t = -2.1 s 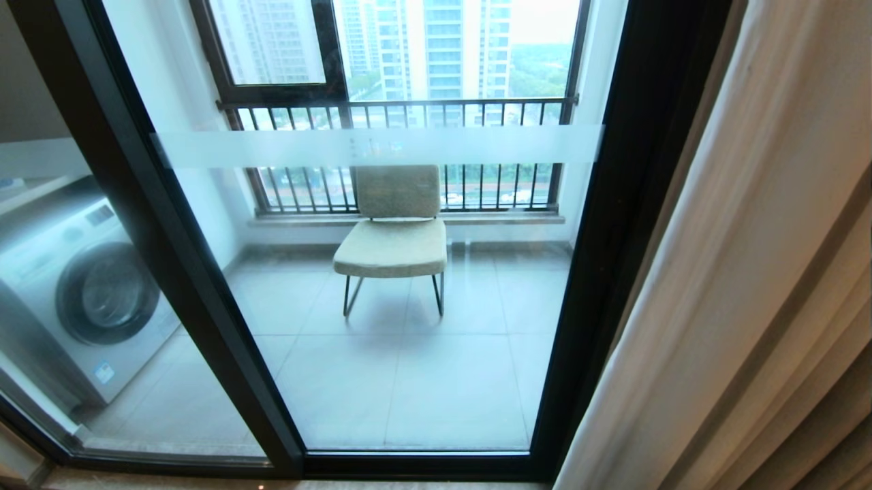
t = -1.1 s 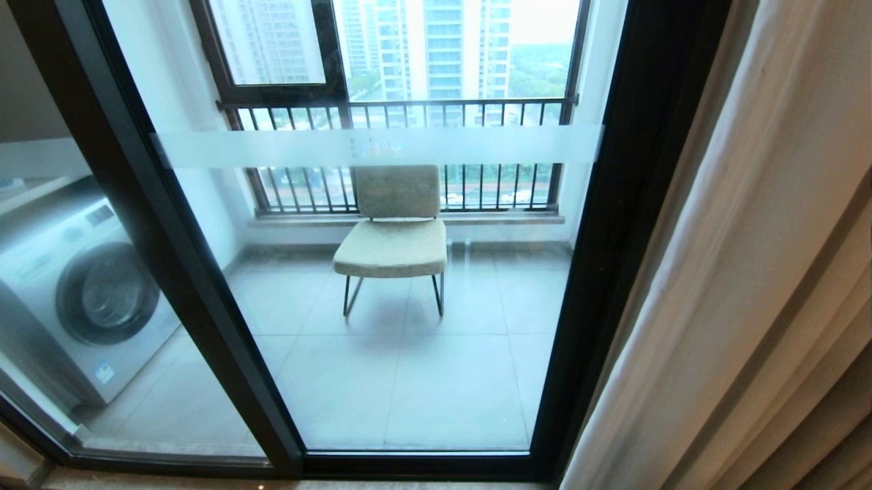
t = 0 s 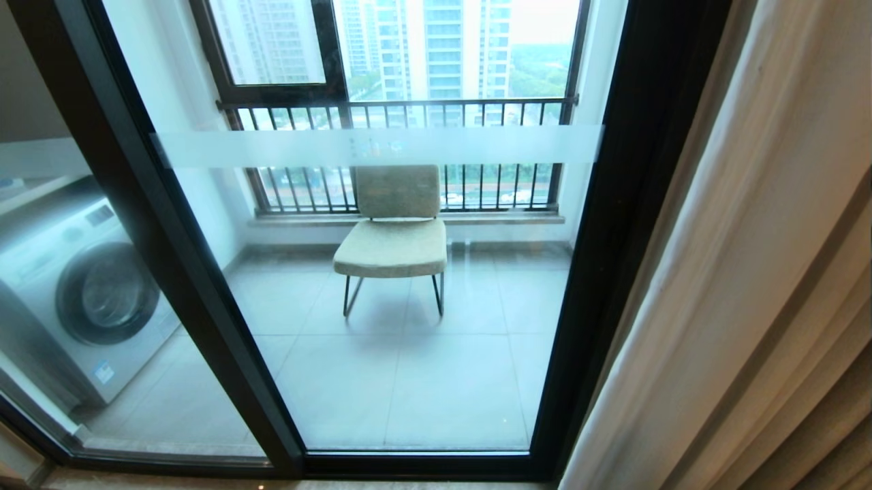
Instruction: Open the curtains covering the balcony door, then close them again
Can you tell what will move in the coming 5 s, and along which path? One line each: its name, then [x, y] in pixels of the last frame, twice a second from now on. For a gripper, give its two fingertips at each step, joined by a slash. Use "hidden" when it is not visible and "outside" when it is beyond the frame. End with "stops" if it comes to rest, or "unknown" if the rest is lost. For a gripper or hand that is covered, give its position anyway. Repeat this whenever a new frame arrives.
robot's right gripper: outside outside [853, 118]/outside [817, 97]/outside [790, 105]/outside [780, 101]/[854, 107] [808, 104]/[816, 105] [797, 97]/[800, 98] [791, 99]/[793, 99] [793, 99]/[796, 99] [800, 95]/[803, 95]

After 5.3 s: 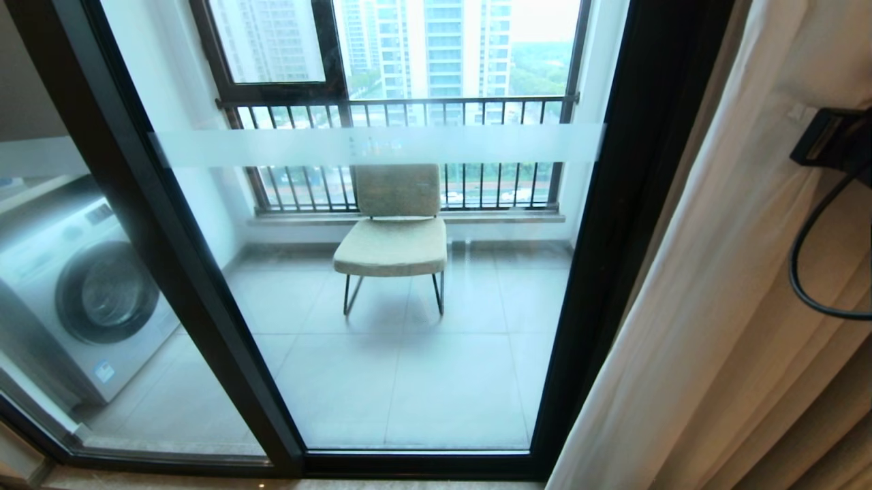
sheer cream curtain: [758, 279] [755, 279] [752, 278] [757, 281] [774, 291] [777, 296] [773, 299] stops

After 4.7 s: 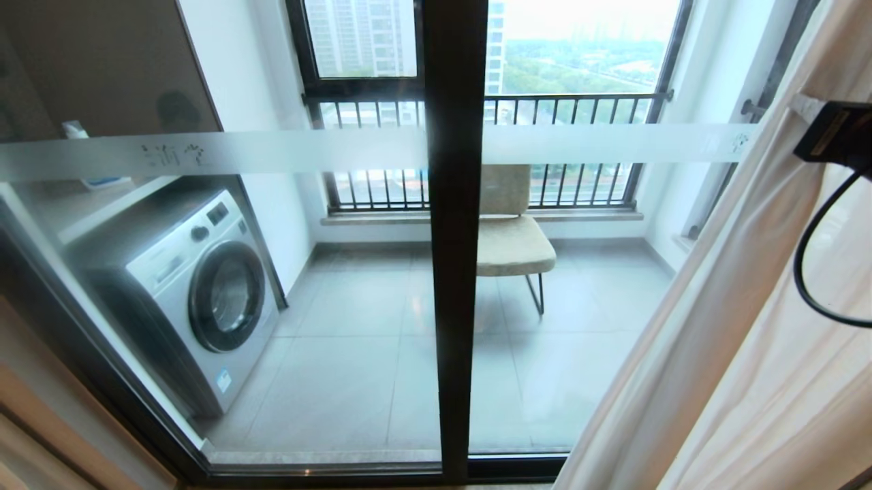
sheer cream curtain: [773, 299] [770, 302] [770, 302] [764, 300] [759, 295] [751, 283] [730, 272] [700, 262] [677, 254] [658, 249] [646, 248]
robot's right gripper: [790, 94]/[793, 94] [789, 97]/[791, 97] [788, 98]/[791, 98] [789, 105]/[792, 105] [781, 101]/[784, 101] [734, 100]/[737, 99] [664, 80]/[667, 80] [582, 77]/[584, 77] [507, 89]/[510, 88] [453, 116]/[456, 115] [420, 128]/[422, 127]

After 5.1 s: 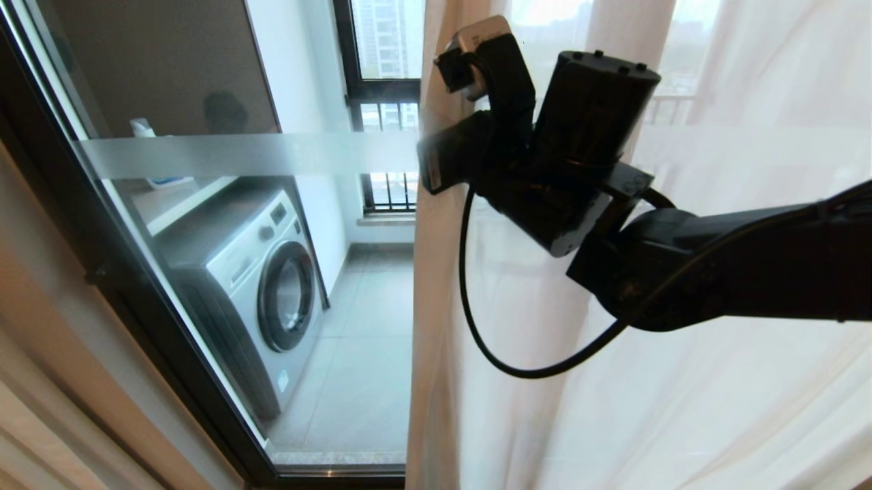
sheer cream curtain: [644, 248] [638, 247] [649, 249] [667, 252] [677, 252] [687, 252] [688, 250] [689, 252] stops
robot's right gripper: [415, 131]/[418, 130] [400, 140]/[402, 139] [436, 117]/[439, 116] [517, 86]/[520, 86] [544, 84]/[547, 84] [535, 91]/[551, 86] [523, 94]/[574, 80] [548, 116]/[616, 94] [610, 175]/[693, 144] [673, 209]/[768, 172] [735, 243]/[790, 220]

